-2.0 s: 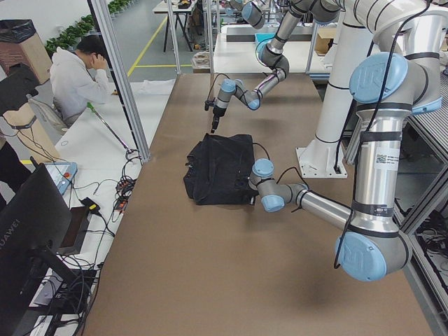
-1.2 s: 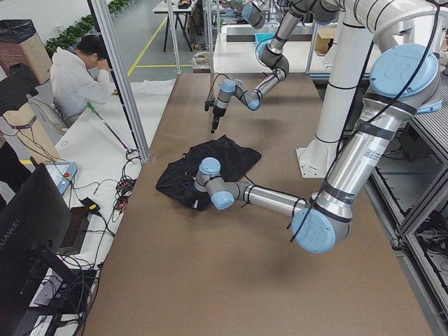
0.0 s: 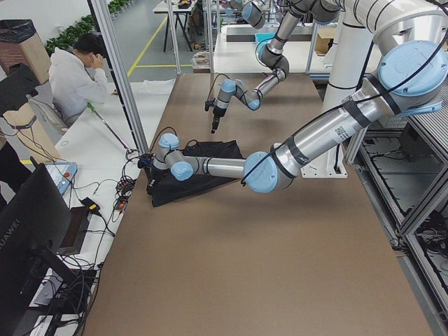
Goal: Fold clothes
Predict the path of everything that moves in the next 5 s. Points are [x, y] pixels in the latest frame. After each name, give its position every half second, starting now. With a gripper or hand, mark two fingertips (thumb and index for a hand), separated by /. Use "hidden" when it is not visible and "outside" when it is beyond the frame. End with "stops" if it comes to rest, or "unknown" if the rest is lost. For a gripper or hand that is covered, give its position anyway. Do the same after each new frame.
black T-shirt: [194, 170] [195, 170] [196, 169] [197, 169] [200, 167] [203, 165] [206, 164] [211, 163] [215, 163] [219, 162] [219, 162]
left gripper: [211, 133]/[214, 134] [214, 135]/[217, 136] [216, 137]/[220, 139] [218, 139]/[223, 142] [222, 138]/[226, 141] [227, 137]/[230, 139] [232, 137]/[234, 138] [238, 139]/[240, 140] [245, 141]/[247, 142] [250, 142]/[252, 143] [251, 139]/[253, 139]
right gripper: [148, 193]/[150, 195] [150, 197]/[153, 199] [152, 201]/[155, 203] [154, 205]/[157, 207] [154, 206]/[158, 208] [154, 206]/[158, 208] [154, 207]/[158, 209] [155, 207]/[159, 209] [156, 207]/[161, 209] [158, 206]/[162, 209] [162, 206]/[166, 208]
hand on the left: [94, 56]/[99, 55] [99, 61]/[103, 60] [103, 65]/[107, 65] [107, 70]/[110, 70] [109, 76]/[113, 77] [112, 82]/[116, 84] [113, 86]/[118, 90] stops
hand on the right: [114, 92]/[118, 93] [110, 86]/[114, 86] [106, 80]/[110, 79] [102, 73]/[107, 71] [104, 74]/[109, 74] [108, 76]/[112, 78] [110, 78]/[114, 81] stops

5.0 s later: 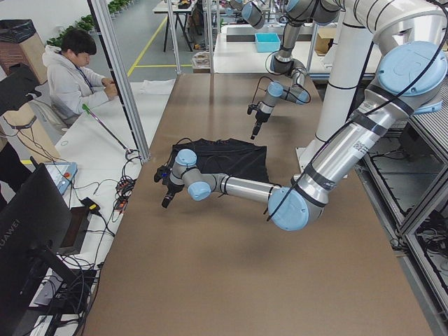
left gripper: [251, 139]/[253, 139] [254, 144]/[256, 145] [255, 150]/[260, 149] [254, 152]/[260, 150] [255, 151]/[258, 150] [255, 150]/[257, 150] [255, 147]/[257, 147] [255, 144]/[257, 144] [255, 141]/[257, 141] [256, 140]/[261, 139] [249, 140]/[255, 139]
hand on the left: [113, 85]/[117, 89] [113, 85]/[117, 89] [113, 85]/[116, 88] [113, 86]/[117, 89] [113, 85]/[116, 88] [112, 85]/[115, 87] [107, 84]/[110, 86] [102, 83]/[105, 86] [97, 82]/[101, 85] [95, 80]/[99, 84] [94, 77]/[98, 81]
hand on the right: [109, 80]/[113, 83] [110, 78]/[113, 82] [111, 78]/[113, 82] [111, 78]/[114, 82] [110, 76]/[113, 80] [108, 74]/[112, 78] [104, 76]/[108, 80] [100, 79]/[104, 81] [96, 80]/[100, 82] [94, 74]/[98, 78] [92, 72]/[96, 76]

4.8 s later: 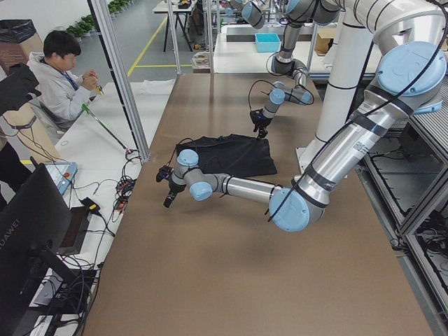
left gripper: [257, 140]/[262, 139] [238, 141]/[243, 139] [217, 143]/[222, 142] [213, 142]/[218, 141] [209, 140]/[214, 139] [206, 139]/[210, 138] [205, 138]/[208, 138] stops
right gripper: [164, 205]/[168, 208] [164, 205]/[168, 208] [164, 205]/[168, 208] [165, 204]/[169, 206] [166, 202]/[170, 205] [167, 201]/[171, 203] [188, 195]/[192, 197] [208, 189]/[213, 190] [229, 183]/[235, 183] [234, 182]/[239, 182] [236, 181]/[240, 182]
hand on the left: [94, 79]/[98, 84] [95, 77]/[98, 81] [97, 82]/[101, 84] [98, 86]/[102, 88] [98, 91]/[102, 93] [99, 96]/[103, 97] stops
hand on the right: [93, 71]/[97, 76] [92, 72]/[96, 75] [94, 69]/[98, 73] outside outside outside outside outside [94, 92]/[98, 94] [102, 81]/[106, 82] [107, 75]/[111, 75]

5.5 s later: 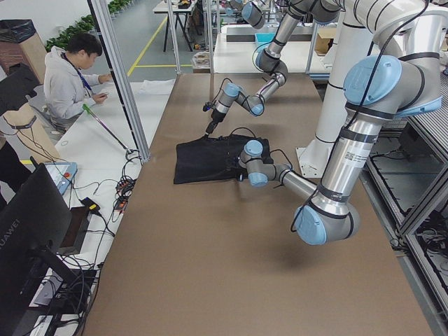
left gripper: [204, 137]/[206, 138] [206, 139]/[208, 139] [208, 140]/[210, 141] [214, 142]/[217, 142] [228, 144]/[232, 145] [236, 144]/[242, 147] [238, 143]/[243, 146] [239, 142]/[244, 145] [239, 142]/[244, 145] [241, 142]/[246, 145] [246, 143]/[251, 145]
right gripper: [237, 181]/[240, 181] [235, 181]/[238, 181] [234, 181]/[236, 181] [239, 183]/[242, 184] [255, 190]/[260, 192] [266, 193]/[271, 196] [269, 192]/[275, 195] [271, 191]/[278, 194] stops
hand on the left: [103, 94]/[108, 96] [101, 88]/[105, 90] [99, 82]/[102, 84] [97, 77]/[100, 79] [95, 72]/[99, 74] [85, 75]/[89, 77] [65, 86]/[70, 89] [49, 95]/[55, 98] [42, 98]/[48, 101] [37, 101]/[42, 103] [35, 103]/[40, 106]
hand on the right: [107, 76]/[111, 76] [106, 74]/[110, 73] [106, 71]/[110, 71] [103, 70]/[107, 69] [96, 70]/[100, 69] [88, 75]/[91, 75] [80, 86]/[78, 90] [70, 95]/[66, 101] [58, 98]/[53, 104] [49, 101]/[45, 107] [45, 103]/[40, 109]

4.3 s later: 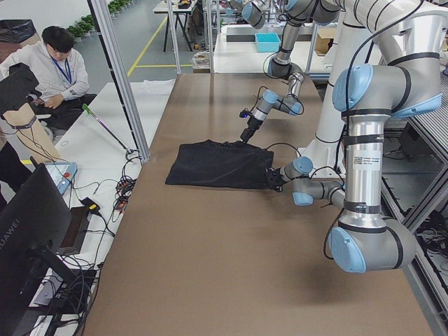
left gripper: [239, 142]/[244, 145] [244, 143]/[249, 145] [248, 144]/[253, 146] [252, 145]/[257, 148] [256, 147]/[261, 149] [258, 148]/[262, 150] [258, 148]/[262, 150] [258, 148]/[262, 150] [259, 148]/[262, 150] [259, 149]/[262, 150] [262, 145]/[265, 145]
hand on the left: [38, 99]/[43, 102] [36, 102]/[41, 105] [39, 103]/[43, 106] [51, 98]/[53, 103] [64, 94]/[64, 99] [69, 78]/[69, 81] [64, 49]/[66, 45] [80, 49]/[83, 45] [86, 52]/[90, 49] [86, 56]/[90, 54] [80, 56]/[84, 55]
hand on the right: [51, 100]/[46, 106] [47, 102]/[42, 108] [48, 102]/[43, 108] [58, 98]/[54, 104] [68, 95]/[65, 101] [78, 93]/[77, 99] [85, 94]/[89, 99] [90, 93]/[93, 98] stops

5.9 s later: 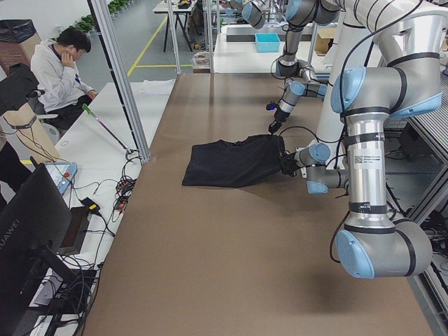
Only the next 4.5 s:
black T-shirt: [234, 162] [236, 160] [227, 160] [223, 160] [221, 161] [217, 162] [214, 164] stops
left gripper: [270, 134]/[272, 134] [269, 124]/[271, 124] [249, 120]/[252, 120] [235, 122]/[237, 123] [221, 126]/[223, 126] [212, 133]/[214, 134] [204, 140]/[206, 141] [202, 138]/[205, 139] [200, 136]/[205, 138] [204, 125]/[208, 124]
right gripper: [283, 172]/[289, 175] [277, 158]/[281, 160] [247, 150]/[250, 151] [228, 151]/[231, 152] [212, 153]/[215, 154] [201, 161]/[204, 162] [190, 169]/[193, 170] [191, 169]/[196, 169] [192, 168]/[198, 167] [189, 206]/[195, 206]
hand on the left: [66, 55]/[69, 52] [64, 56]/[66, 52] [61, 57]/[62, 52] [61, 59]/[63, 55] [62, 61]/[66, 59] [62, 60]/[64, 57] [61, 60]/[61, 56] [55, 64]/[54, 60] [48, 68]/[47, 64] [53, 67]/[53, 63]
hand on the right: [91, 94]/[94, 98] [97, 92]/[101, 92] [100, 88]/[104, 89] [97, 90]/[101, 92] [92, 93]/[96, 96] [91, 94]/[96, 97] [91, 95]/[95, 97] [84, 99]/[87, 103] [78, 102]/[79, 108] [79, 104]/[80, 110]

